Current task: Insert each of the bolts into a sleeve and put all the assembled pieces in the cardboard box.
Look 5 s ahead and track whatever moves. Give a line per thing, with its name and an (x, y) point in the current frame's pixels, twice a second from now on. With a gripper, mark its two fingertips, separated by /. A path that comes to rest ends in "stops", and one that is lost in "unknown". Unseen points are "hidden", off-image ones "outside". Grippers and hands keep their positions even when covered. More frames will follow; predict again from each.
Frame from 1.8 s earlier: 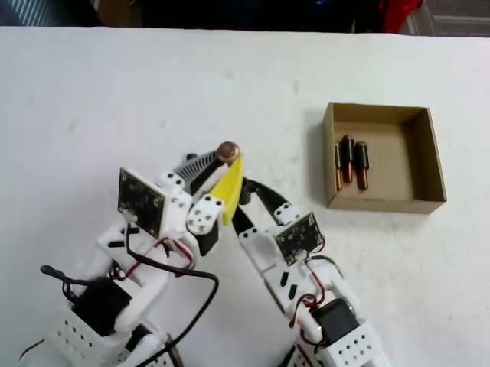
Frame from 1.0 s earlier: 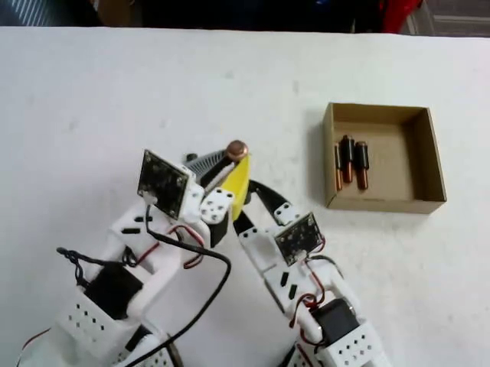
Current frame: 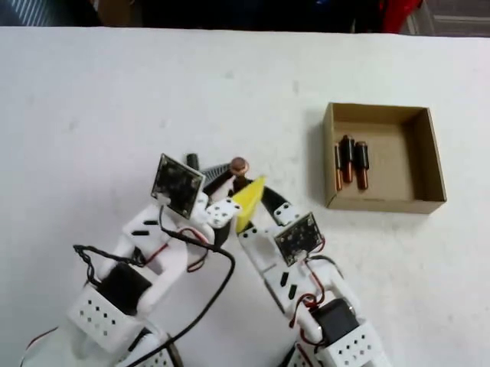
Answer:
copper bolt: (240, 177) (242, 189) (242, 195) (254, 194) (281, 189) (304, 179) (326, 151) (350, 137) (375, 127) (379, 139) (382, 151)
black sleeve: (243, 192) (242, 193) (242, 195) (254, 196) (281, 192) (305, 183) (326, 157) hidden hidden hidden hidden
left gripper: (231, 165)/(265, 176) (209, 153)/(249, 165) (161, 140)/(190, 144) (133, 158)/(138, 158) (138, 176)/(142, 176) (141, 187)/(146, 188) (146, 196)/(151, 198) (149, 199)/(154, 201) stops
right gripper: (231, 191)/(247, 181) (231, 192)/(247, 182) (231, 193)/(248, 183) (243, 193)/(260, 184) (269, 187)/(288, 180) (292, 176)/(313, 170) (315, 151)/(335, 146) (341, 139)/(360, 136) (369, 130)/(386, 130) (372, 139)/(388, 140) (376, 149)/(391, 150)

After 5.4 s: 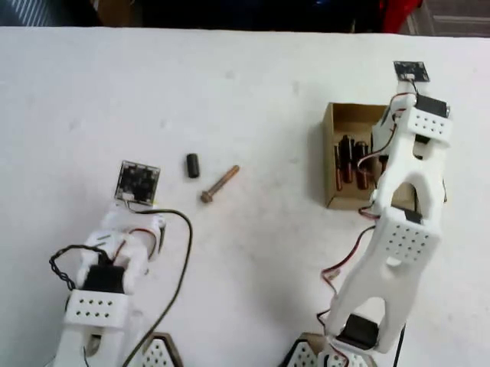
black sleeve: (385, 155) (377, 155) hidden hidden (375, 154) stops
left gripper: (152, 201)/(157, 203) (152, 202)/(157, 203) (150, 202)/(155, 203) (120, 198)/(126, 199) (102, 202)/(112, 203) (99, 207)/(112, 207) (96, 210)/(103, 210) (93, 212)/(100, 212) stops
right gripper: (378, 156)/(393, 158) (367, 159)/(387, 159) (358, 151)/(381, 150) (316, 126)/(338, 122) (260, 128)/(281, 120) (215, 144)/(235, 135) (192, 161)/(211, 151) (183, 165)/(203, 155) (184, 168)/(204, 161) (185, 167)/(203, 162) (187, 166)/(202, 163)

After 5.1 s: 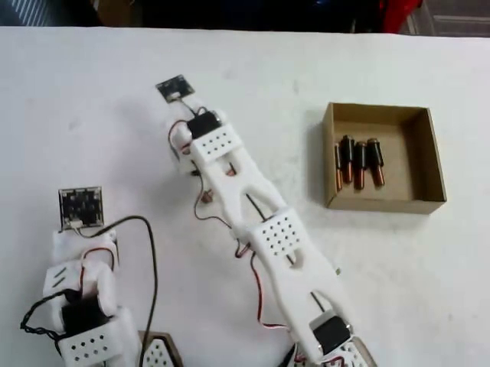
black sleeve: (194, 166) (204, 155) (214, 144) (254, 164) (279, 190) hidden hidden hidden hidden hidden hidden
right gripper: (188, 166)/(202, 163) (197, 155)/(212, 151) (207, 144)/(222, 140) (247, 164)/(262, 158) (272, 195)/(288, 188) (277, 217)/(292, 208) (273, 229)/(287, 220) (270, 232)/(283, 222) (266, 234)/(279, 223) (262, 236)/(274, 225) (259, 237)/(271, 226)

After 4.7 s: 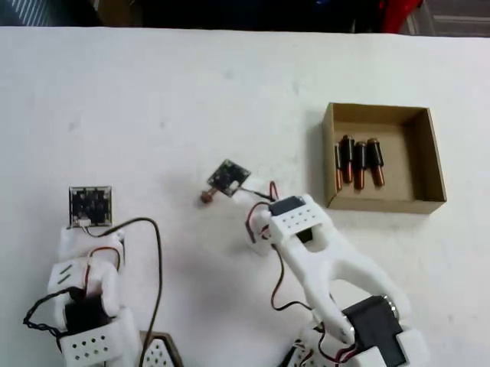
left gripper: (100, 210)/(107, 210) (100, 210)/(107, 210) (100, 210)/(107, 210) (100, 210)/(107, 210) (103, 210)/(109, 210) (113, 209)/(120, 210) (123, 209)/(129, 212) (128, 206)/(135, 209) (139, 196)/(147, 202) (170, 191)/(179, 198) (196, 185)/(205, 194)
right gripper: (259, 237)/(271, 226) (259, 237)/(271, 226) (253, 235)/(266, 224) (263, 225)/(276, 214) (271, 216)/(285, 206) (273, 219)/(288, 209) (283, 223)/(300, 215) (298, 213)/(316, 208) (301, 208)/(319, 203) (299, 200)/(317, 195) (298, 194)/(316, 189)

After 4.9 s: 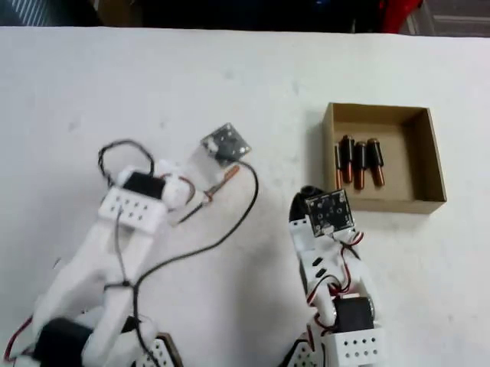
copper bolt: (220, 184) (220, 184) (220, 184) (220, 184) (218, 185) (214, 188) (196, 197) (183, 205) (174, 209) (165, 203) (167, 206)
left gripper: (194, 186)/(204, 194) (202, 181)/(212, 192) (210, 178)/(221, 191) (213, 178)/(224, 192) (208, 182)/(216, 195) (206, 187)/(212, 196) (187, 196)/(192, 205) (169, 202)/(172, 212) (156, 204)/(156, 214) (147, 197)/(145, 209) (150, 200)/(148, 212)

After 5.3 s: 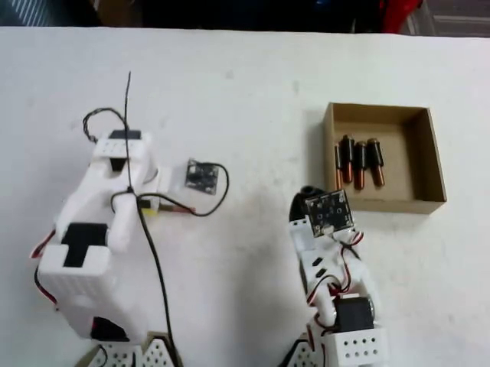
black sleeve: (308, 195) (312, 194) (312, 194) (312, 194) (312, 194) (312, 194) (312, 194) (313, 193) (318, 193) stops
left gripper: (151, 202)/(150, 213) (152, 202)/(152, 217) (148, 190)/(149, 209) (148, 176)/(153, 196) (160, 185)/(179, 198) (152, 192)/(179, 197) (138, 204)/(162, 206) (141, 210)/(162, 204) (144, 215)/(162, 204) (149, 217)/(159, 208) (149, 217)/(158, 208)
right gripper: (298, 194)/(316, 189) (302, 193)/(320, 188) (302, 193)/(320, 188) (302, 193)/(320, 188) (302, 193)/(320, 188) (302, 193)/(320, 188) (302, 193)/(320, 188) (303, 193)/(322, 188) (308, 192)/(326, 187) stops

